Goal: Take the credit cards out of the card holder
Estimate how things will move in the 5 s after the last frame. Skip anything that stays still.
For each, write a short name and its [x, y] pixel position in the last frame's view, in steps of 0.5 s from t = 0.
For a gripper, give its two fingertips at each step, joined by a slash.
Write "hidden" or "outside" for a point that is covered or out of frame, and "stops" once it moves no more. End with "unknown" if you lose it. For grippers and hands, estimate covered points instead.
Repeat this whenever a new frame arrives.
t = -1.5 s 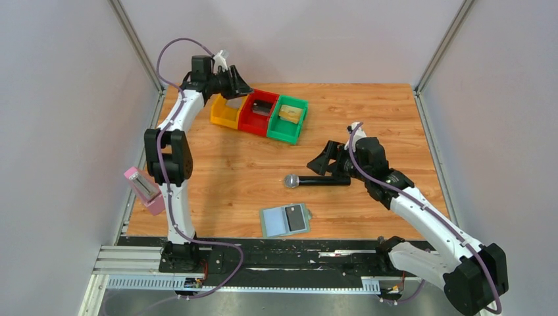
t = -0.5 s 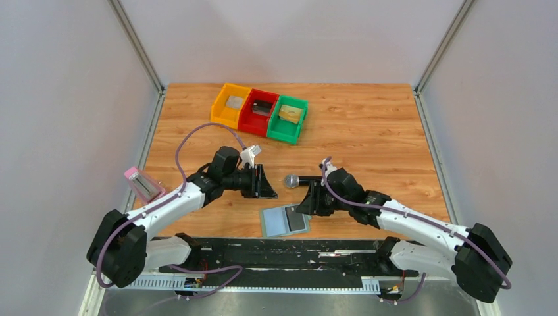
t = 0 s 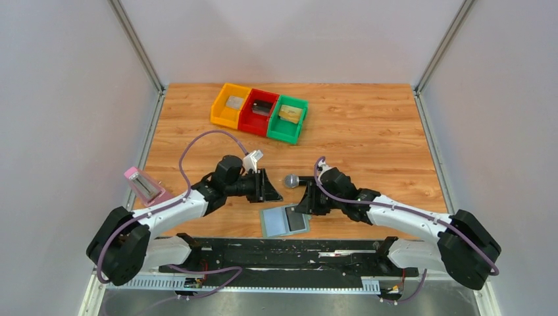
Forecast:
black credit card: [296, 217] [295, 217] [294, 217] [293, 217] [292, 217] [286, 216] [281, 213] [283, 208] [283, 206] [284, 204] [289, 203]
robot's left gripper: [278, 199]/[283, 198] [283, 211]/[287, 210] [282, 214]/[287, 213] [283, 215]/[288, 214] [286, 215]/[286, 215] [281, 212]/[281, 212] [276, 208]/[276, 208] [277, 204]/[277, 204] [277, 202]/[277, 202] [275, 202]/[277, 201] [274, 196]/[281, 195]
robot's right gripper: [296, 210]/[300, 210] [297, 214]/[301, 215] [298, 216]/[301, 216] [297, 216]/[300, 217] [297, 217]/[299, 217] [298, 216]/[299, 216] [297, 214]/[303, 215] [285, 210]/[299, 209] [275, 213]/[291, 211] [279, 213]/[290, 210] [288, 217]/[296, 208]

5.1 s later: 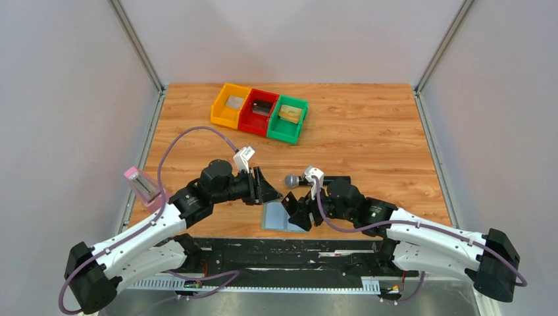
black credit card: [291, 203] [291, 205] [290, 204] [280, 176] [261, 124] [259, 103] [263, 99] [264, 103] stops
robot's left gripper: [276, 196]/[283, 196] [279, 203]/[286, 203] [284, 206]/[284, 206] [273, 175]/[273, 175] [252, 117]/[252, 117] [251, 99]/[251, 99] [257, 95]/[257, 95] [258, 100]/[258, 100] [258, 99]/[260, 98] [256, 95]/[260, 94] [255, 93]/[260, 92]
robot's right gripper: [290, 219]/[298, 209] [292, 223]/[299, 212] [291, 222]/[298, 211] [292, 217]/[308, 200] [297, 204]/[315, 192] [289, 204]/[309, 191] [283, 201]/[303, 188] [281, 197]/[302, 184] stops

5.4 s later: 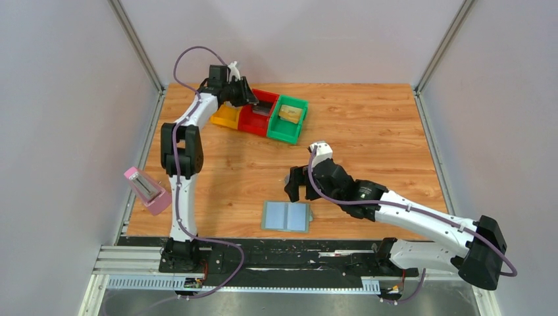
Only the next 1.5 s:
robot's left gripper: [253, 101]/[258, 100] [248, 126]/[254, 125] [241, 159]/[250, 162] [235, 168]/[250, 175]
robot's right gripper: [287, 188]/[310, 181] [301, 190]/[325, 189] [318, 183]/[342, 183] [327, 182]/[351, 183]

